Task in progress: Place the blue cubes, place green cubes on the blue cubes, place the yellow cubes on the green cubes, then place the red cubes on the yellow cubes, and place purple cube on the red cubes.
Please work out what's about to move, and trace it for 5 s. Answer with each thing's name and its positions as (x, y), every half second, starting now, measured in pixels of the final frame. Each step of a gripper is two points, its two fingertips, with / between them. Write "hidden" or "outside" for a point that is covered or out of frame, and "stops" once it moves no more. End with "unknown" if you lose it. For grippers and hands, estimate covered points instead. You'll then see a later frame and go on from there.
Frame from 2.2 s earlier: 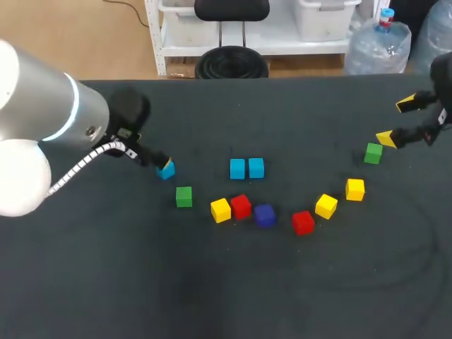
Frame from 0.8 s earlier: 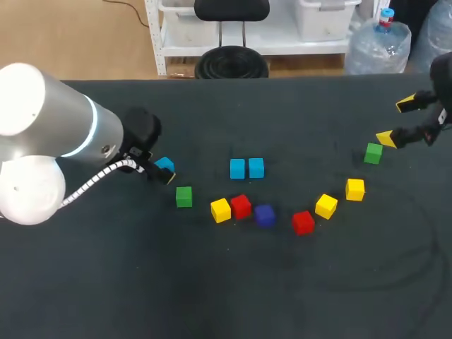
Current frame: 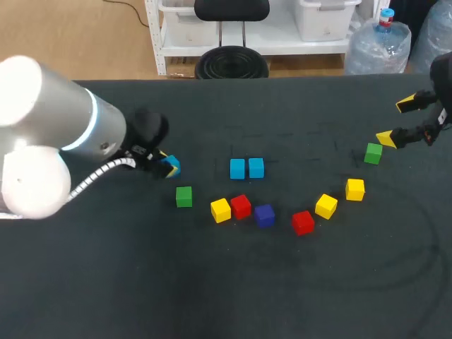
blue cube: (170, 166) (173, 153) (181, 153) (193, 155) (202, 162) (209, 164) (213, 166) (214, 168) stops
robot's left gripper: (165, 160)/(172, 169) (173, 147)/(173, 158) (180, 146)/(179, 157) (192, 149)/(192, 160) (201, 155)/(201, 166) (209, 158)/(209, 169) (213, 160)/(213, 171) stops

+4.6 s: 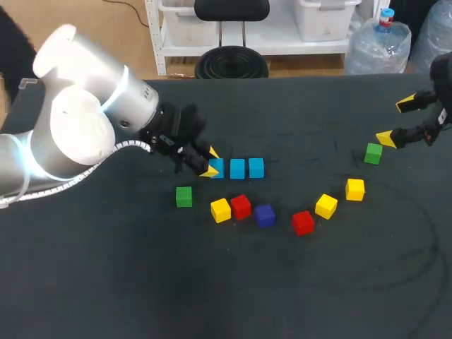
robot's left gripper: (216, 162)/(215, 172) (216, 162)/(215, 172) (218, 151)/(215, 181) (216, 131)/(217, 162) (197, 111)/(207, 140) (154, 104)/(168, 133) (121, 111)/(140, 137) (115, 113)/(136, 142) (115, 118)/(135, 147) stops

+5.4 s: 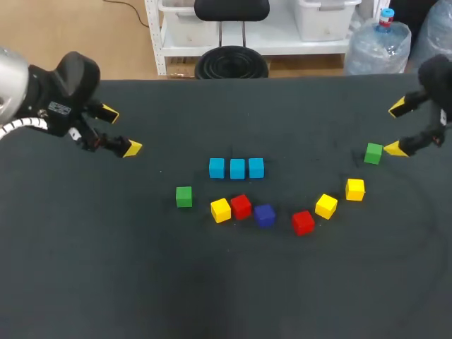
robot's right gripper: (388, 150)/(393, 115) (388, 162)/(381, 128) (390, 170)/(383, 138) (391, 168)/(392, 137) (388, 170)/(390, 140) (384, 164)/(386, 135) (375, 166)/(376, 139) (377, 159)/(377, 146) (376, 159)/(376, 143) (376, 154)/(376, 142) (374, 151)/(373, 142)

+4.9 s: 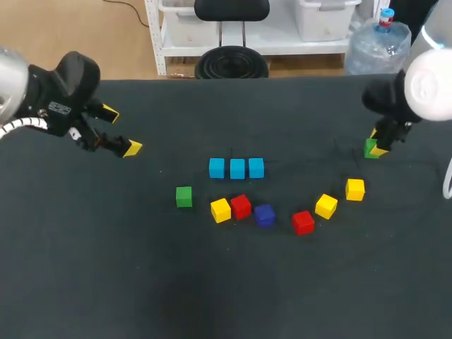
green cube: (372, 148) (355, 142) (327, 140) (295, 146) (271, 153) (253, 154) (248, 155) stops
robot's right gripper: (375, 152)/(374, 143) (359, 145)/(357, 135) (332, 141)/(330, 131) (294, 151)/(292, 140) (272, 157)/(271, 146) (253, 159)/(252, 148) (251, 158)/(251, 147) (251, 161)/(251, 151) stops

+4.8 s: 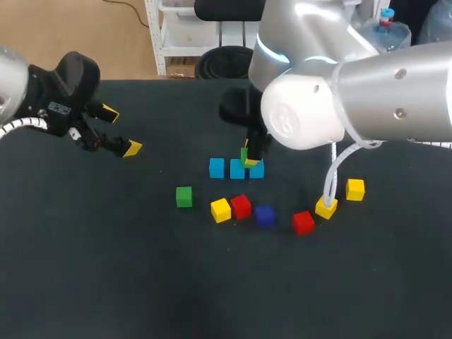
robot's right gripper: (250, 162)/(250, 151) (250, 162)/(250, 151) (250, 162)/(249, 151) (249, 164)/(249, 149) (250, 165)/(249, 134) (265, 155)/(265, 141) (269, 151)/(269, 151) (282, 158)/(282, 158) (267, 162)/(267, 162) (262, 162)/(262, 162) (260, 163)/(260, 163)

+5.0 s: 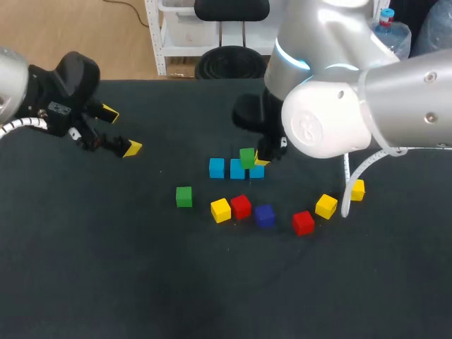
robot's left gripper: (114, 118)/(135, 148) (114, 118)/(135, 148) (114, 118)/(135, 148) (114, 118)/(135, 148) (114, 118)/(135, 148) (114, 118)/(135, 148) (137, 141)/(147, 179) (172, 157)/(170, 199) (186, 173)/(182, 211) (181, 176)/(178, 212) (181, 185)/(179, 206)
robot's right gripper: (260, 163)/(260, 163) (275, 160)/(275, 160) (305, 149)/(307, 142) (317, 163)/(326, 136) (324, 160)/(331, 135) stops

